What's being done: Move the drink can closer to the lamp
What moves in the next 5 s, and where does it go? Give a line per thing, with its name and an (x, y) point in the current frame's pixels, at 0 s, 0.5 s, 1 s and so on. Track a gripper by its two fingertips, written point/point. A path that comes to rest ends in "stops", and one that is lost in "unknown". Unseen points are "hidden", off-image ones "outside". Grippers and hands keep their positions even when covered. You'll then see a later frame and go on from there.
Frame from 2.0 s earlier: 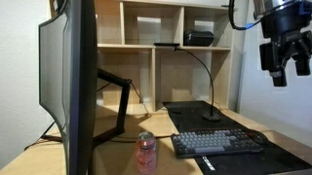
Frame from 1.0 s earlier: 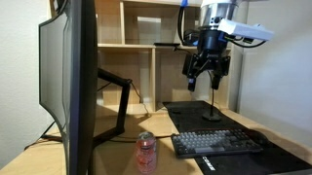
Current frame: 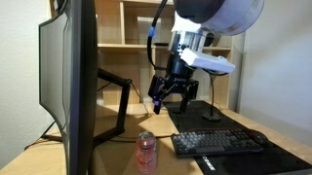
pink drink can: (146, 153) (146, 153) (146, 153) (146, 153) (146, 153) (146, 153) (146, 153) (146, 153) (146, 153) (151, 147) (169, 113)
gripper: (180, 110)/(157, 111) (173, 112)/(147, 106) (172, 114)/(145, 106) (169, 115)/(141, 103) (178, 92)/(151, 80) (177, 103)/(150, 91) (160, 133)/(139, 121) (152, 141)/(133, 129) (153, 147)/(137, 139) (154, 146)/(140, 139) (170, 108)/(157, 102)

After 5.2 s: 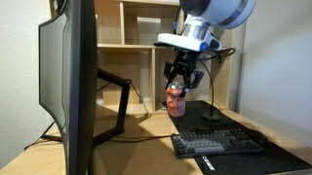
pink drink can: (176, 100) (194, 93) (213, 88) (233, 88) (249, 90) (248, 94) (244, 99) (236, 105) (233, 106) stops
gripper: (181, 96)/(168, 89) (199, 89)/(189, 83) (221, 84)/(213, 78) (241, 88)/(234, 82) (250, 87)/(246, 82) (247, 90)/(247, 86) (244, 96)/(245, 92) (232, 99)/(236, 96) (229, 104)/(233, 101) (230, 103)/(236, 100) (229, 95)/(234, 91)

